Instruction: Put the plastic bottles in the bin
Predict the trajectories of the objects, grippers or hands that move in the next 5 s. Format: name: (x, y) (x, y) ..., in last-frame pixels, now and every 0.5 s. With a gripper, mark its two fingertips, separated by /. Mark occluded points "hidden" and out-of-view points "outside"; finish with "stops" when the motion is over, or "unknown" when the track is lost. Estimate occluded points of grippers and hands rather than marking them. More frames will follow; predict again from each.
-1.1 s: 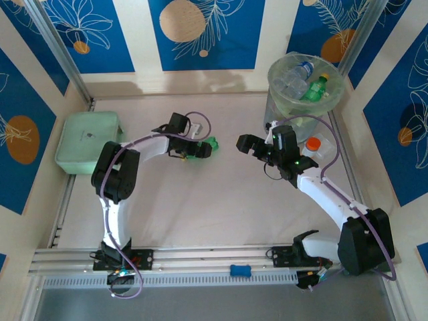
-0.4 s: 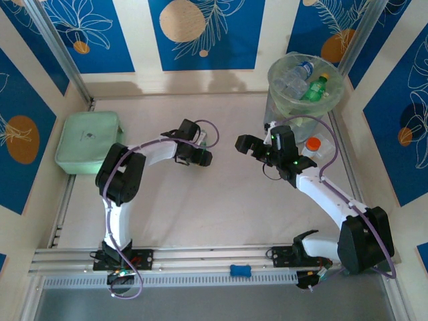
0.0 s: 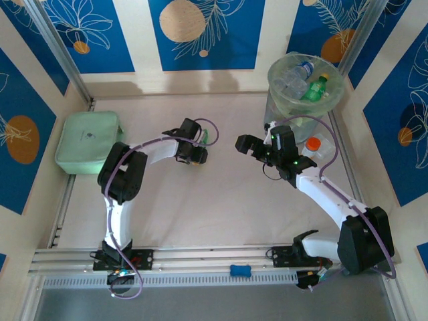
green plastic bottle with yellow cap: (201, 146) (200, 143) (210, 143) (225, 148) (233, 151) (249, 140) (293, 89) (317, 65) (316, 70) (309, 79) (308, 81)
robot's left gripper: (192, 156)/(202, 158) (191, 157)/(200, 159) (208, 154)/(216, 156) (223, 163)/(230, 166) (225, 168)/(233, 172) (206, 161)/(225, 167) (177, 164)/(199, 165) (174, 165)/(197, 166) (173, 165)/(196, 166) (170, 167)/(193, 168) (163, 164)/(186, 163)
robot's right gripper: (239, 142)/(257, 149) (238, 142)/(257, 149) (227, 142)/(244, 148) (221, 142)/(234, 146) (222, 143)/(231, 146) (242, 134)/(252, 137) (293, 73)/(307, 76) (320, 51)/(336, 54) (314, 63)/(328, 66) (307, 61)/(322, 67) (307, 59)/(331, 67)

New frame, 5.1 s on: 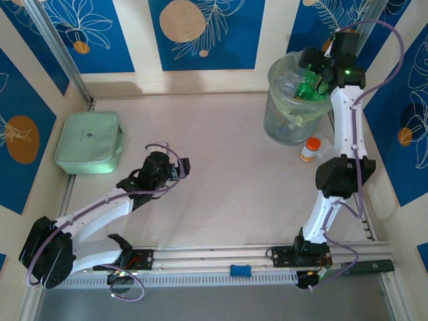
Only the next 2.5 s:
robot's left gripper: (161, 163)/(184, 161) (142, 157)/(165, 151) (126, 156)/(151, 152) (122, 152)/(146, 151) stops
robot's right gripper: (308, 58)/(333, 66) (297, 93)/(324, 98) (271, 153)/(294, 156) (269, 152)/(291, 152) (274, 150)/(296, 150) (275, 148)/(297, 149)

